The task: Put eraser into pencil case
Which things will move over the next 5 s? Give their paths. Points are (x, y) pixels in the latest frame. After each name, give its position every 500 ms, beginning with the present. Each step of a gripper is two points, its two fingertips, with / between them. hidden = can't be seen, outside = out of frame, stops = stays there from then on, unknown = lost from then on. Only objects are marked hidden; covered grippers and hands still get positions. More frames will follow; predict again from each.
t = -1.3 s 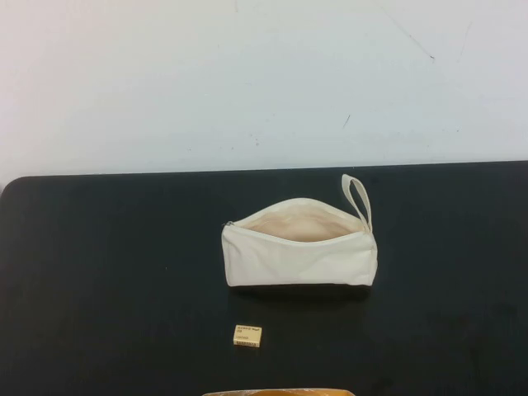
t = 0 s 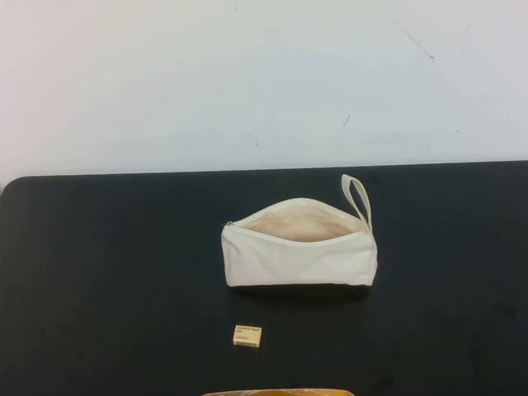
small yellow eraser: (248, 336) (248, 336) (248, 336) (248, 336) (248, 336) (248, 336) (248, 336) (244, 336) (233, 341) hidden hidden
robot's left gripper: outside outside outside (5, 298)/(5, 298) (153, 283)/(153, 283) (202, 310)/(239, 319) (218, 338)/(258, 346) (226, 339)/(264, 346) (227, 342)/(248, 346) (224, 299)/(246, 306) (266, 205)/(288, 210)

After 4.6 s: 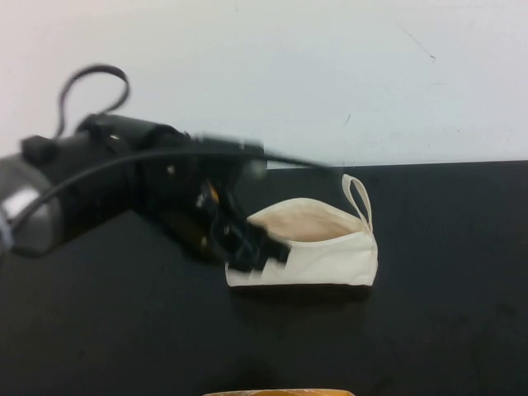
robot's left gripper: (234, 264)/(257, 271) (270, 207)/(292, 212) (274, 163)/(295, 170) outside outside (1, 289)/(1, 289) outside outside outside outside outside

